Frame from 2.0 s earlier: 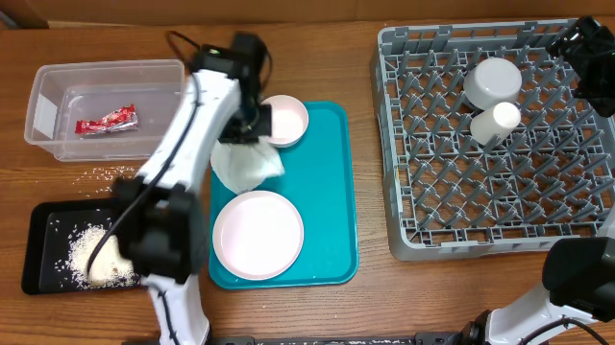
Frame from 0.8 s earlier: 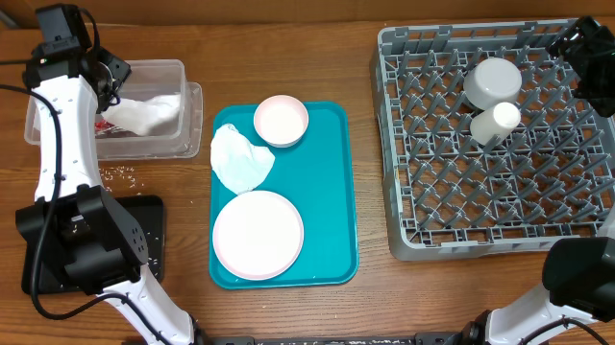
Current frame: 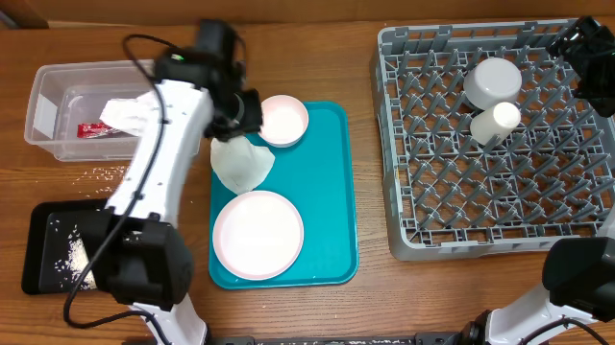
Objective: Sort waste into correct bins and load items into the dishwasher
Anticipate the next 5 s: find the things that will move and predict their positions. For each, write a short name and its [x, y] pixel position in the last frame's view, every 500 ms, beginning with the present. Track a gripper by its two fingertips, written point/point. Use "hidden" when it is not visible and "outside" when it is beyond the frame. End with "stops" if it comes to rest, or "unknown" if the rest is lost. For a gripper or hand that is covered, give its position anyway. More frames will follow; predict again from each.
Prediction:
white paper napkin: [240, 159] [240, 159] [240, 159] [241, 164] [238, 142] [202, 120] [146, 112] [119, 118] [120, 122] [120, 122] hidden
robot's left gripper: [242, 132]/[257, 128] [230, 166]/[247, 159] [232, 163]/[251, 154] [244, 163]/[245, 163] [237, 132]/[237, 132] [195, 78]/[195, 78] [109, 73]/[109, 73] [113, 104]/[116, 99] [135, 93]/[138, 91] [160, 106]/[162, 104] [166, 134]/[168, 133]

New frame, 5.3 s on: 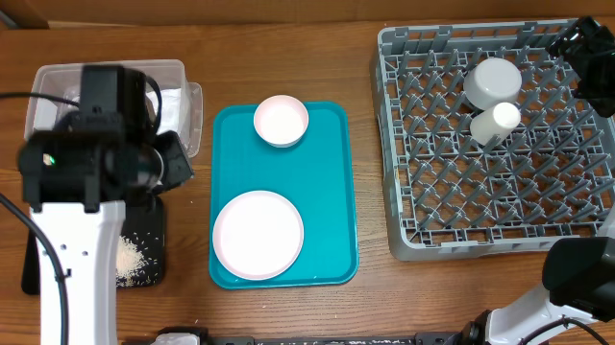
pink plate: [258, 235] [258, 235] [258, 235] [258, 235] [258, 235] [257, 235] [257, 235] [257, 235] [259, 225] [261, 210] [263, 199]
robot's left gripper: [170, 172]/[178, 168] [233, 186]/[255, 182] [264, 197]/[290, 197] [273, 194]/[299, 194] [289, 203]/[320, 211] [284, 212]/[313, 217] [278, 223]/[305, 224] [284, 223]/[301, 223] [289, 201]/[302, 202] [292, 157]/[304, 158] [233, 96]/[249, 93]

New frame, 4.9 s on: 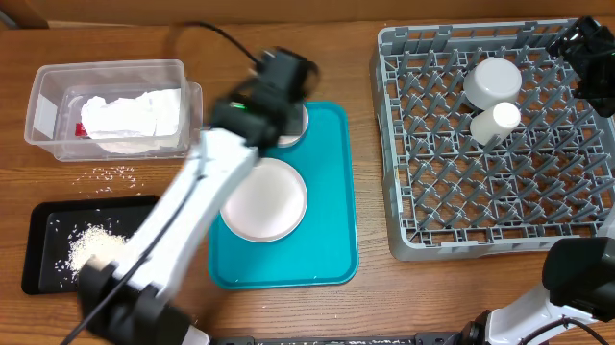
pink plate: [263, 199] [263, 199] [263, 199] [263, 199] [263, 199] [263, 199] [263, 199] [263, 199] [296, 163] [351, 102] [407, 43]
robot's left gripper: [264, 108]/[278, 108] [71, 162]/[109, 117] [36, 220]/[55, 165] [46, 216]/[62, 160] stops
robot's right gripper: [549, 49]/[584, 89] [551, 40]/[586, 80] [557, 11]/[579, 58] [425, 27]/[459, 54] [345, 75]/[396, 75] [326, 156]/[367, 149] [297, 181]/[321, 172] [295, 199]/[316, 186] [310, 198]/[310, 198] [337, 123]/[337, 123] [459, 39]/[459, 39]

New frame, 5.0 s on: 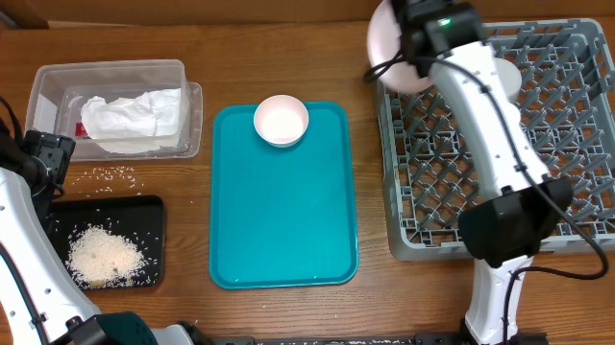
pink plate: [402, 45] [448, 33] [437, 56] [435, 64] stops
small pink bowl: [281, 121] [281, 121] [281, 121] [281, 121] [281, 121] [281, 121] [281, 121] hidden [465, 36] [494, 65] [498, 115]
robot's right gripper: [454, 42]/[454, 42] [494, 46]/[494, 46] [450, 62]/[469, 62] [339, 40]/[390, 38] [257, 124]/[288, 102] [248, 145]/[267, 123] [266, 148]/[275, 137] [271, 146]/[271, 145] [310, 73]/[310, 73] [524, 53]/[524, 53] [484, 94]/[484, 94]

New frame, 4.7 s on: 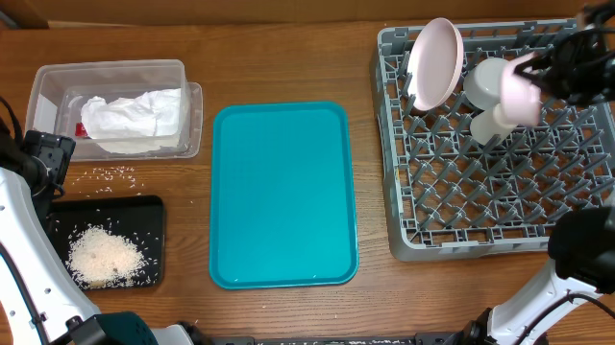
small pink bowl: [520, 90] [479, 136] [477, 155] [482, 159] [489, 178] stops
robot's right gripper: [513, 73]/[513, 73] [475, 119]/[475, 119] [489, 135]/[489, 135] [505, 134]/[501, 144] [541, 133]/[549, 149] [497, 143]/[499, 144] [498, 174]/[498, 174] [526, 177]/[526, 177] [507, 128]/[509, 130] [506, 151]/[511, 153] [474, 179]/[527, 193]

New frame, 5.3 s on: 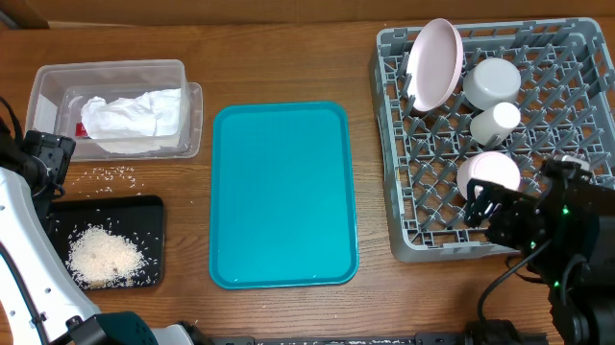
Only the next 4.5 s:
robot's left gripper: [48, 215]/[64, 159] [48, 215]/[64, 159] [48, 216]/[65, 160] [48, 216]/[65, 160] [48, 216]/[65, 160] [49, 216]/[65, 160] [49, 216]/[65, 160] [49, 216]/[65, 160] [48, 216]/[65, 161] [68, 222]/[93, 171]
robot's right gripper: [469, 185]/[522, 201] [465, 186]/[518, 200] [439, 171]/[488, 168] [432, 190]/[480, 182] [429, 194]/[477, 184] [433, 200]/[483, 189] stops

